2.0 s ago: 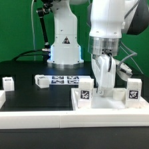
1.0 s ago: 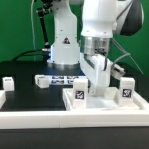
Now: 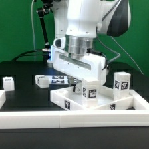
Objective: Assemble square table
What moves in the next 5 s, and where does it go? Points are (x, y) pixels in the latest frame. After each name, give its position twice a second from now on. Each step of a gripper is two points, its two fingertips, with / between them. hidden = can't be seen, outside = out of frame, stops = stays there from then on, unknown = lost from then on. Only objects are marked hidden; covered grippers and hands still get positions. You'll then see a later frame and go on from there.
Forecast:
white square tabletop with two legs: (92, 97) (90, 96) (90, 94) (91, 92) (92, 91) (87, 89) (81, 87) (77, 87) (82, 89) (93, 91) (98, 93)
gripper: (75, 91)/(76, 91) (67, 90)/(69, 90) (65, 90)/(67, 90) (65, 90)/(68, 91) (64, 90)/(66, 90) (65, 90)/(67, 91) (64, 91)/(65, 90) (67, 91)/(68, 91) (73, 95)/(73, 95) (82, 96)/(83, 96) (95, 100)/(95, 99)

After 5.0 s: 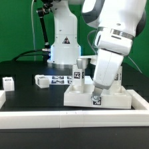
white square tabletop with two legs: (98, 93) (100, 94) (102, 95) (102, 96) (102, 98) stops
gripper: (95, 100)/(95, 99) (97, 99)/(97, 99) (104, 101)/(104, 100) (103, 102)/(103, 101) (104, 101)/(98, 94) (88, 75)/(89, 69) (82, 72)/(88, 69) (63, 66)/(81, 66) (55, 58)/(76, 58) (47, 61)/(67, 60) (47, 64)/(66, 62)

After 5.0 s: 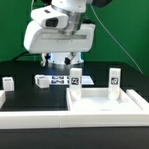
white square tabletop with two legs: (102, 98) (102, 98) (102, 98) (102, 98) (103, 98) (104, 98) stops
white tagged table leg: (42, 81) (42, 81) (42, 81) (42, 81) (42, 81) (42, 81) (41, 81) (40, 80) (38, 80) (37, 75) (35, 68)
gripper: (47, 64)/(66, 62) (39, 71)/(56, 69) (37, 73)/(55, 71) (36, 78)/(53, 75) (34, 79)/(51, 75) (31, 79)/(49, 76) (30, 82)/(47, 79) (32, 83)/(46, 80) (35, 82)/(43, 81) (35, 71)/(43, 70) (33, 67)/(42, 66)

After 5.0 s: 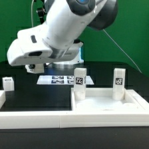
white tagged table leg: (35, 68) (33, 63) (35, 65) (44, 65) (51, 65) (56, 66) (63, 67) (77, 64) (91, 66) (101, 68) (107, 71)
gripper: (33, 67)/(42, 66) (28, 60)/(38, 60) (33, 61)/(42, 60) (42, 59)/(52, 60) (47, 58)/(57, 58) (55, 60)/(65, 60) (62, 62)/(73, 62) (73, 54)/(85, 55) (87, 57)/(99, 58) (96, 58)/(109, 58) (100, 60)/(113, 60)

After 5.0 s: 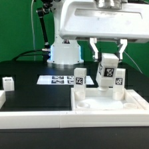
white tagged table leg: (107, 71) (106, 72) (124, 76) (130, 79) (133, 82) (133, 85) (133, 88) (133, 90) (135, 92) stops
gripper: (100, 60)/(113, 60) (100, 61)/(114, 62) (121, 64)/(133, 64) (122, 65)/(135, 65) (128, 71)/(141, 70) (127, 74)/(139, 74) (127, 76)/(139, 76) (127, 80)/(139, 80) (129, 81)/(141, 81) (122, 81)/(148, 81) (119, 78)/(146, 78)

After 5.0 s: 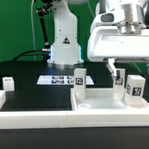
white tagged table leg: (135, 92) (135, 92) (135, 92) (135, 92) (135, 92) (133, 92) (131, 92) (132, 92) (133, 92) (134, 93) (135, 93)
gripper: (119, 78)/(146, 78) (118, 79)/(144, 79) (118, 80)/(145, 79) (122, 80)/outside (127, 81)/(144, 80) (129, 80)/(142, 80) (127, 80)/(139, 81) (127, 80)/(138, 82) (130, 80)/(138, 82) (127, 80)/(145, 85) (124, 83)/outside

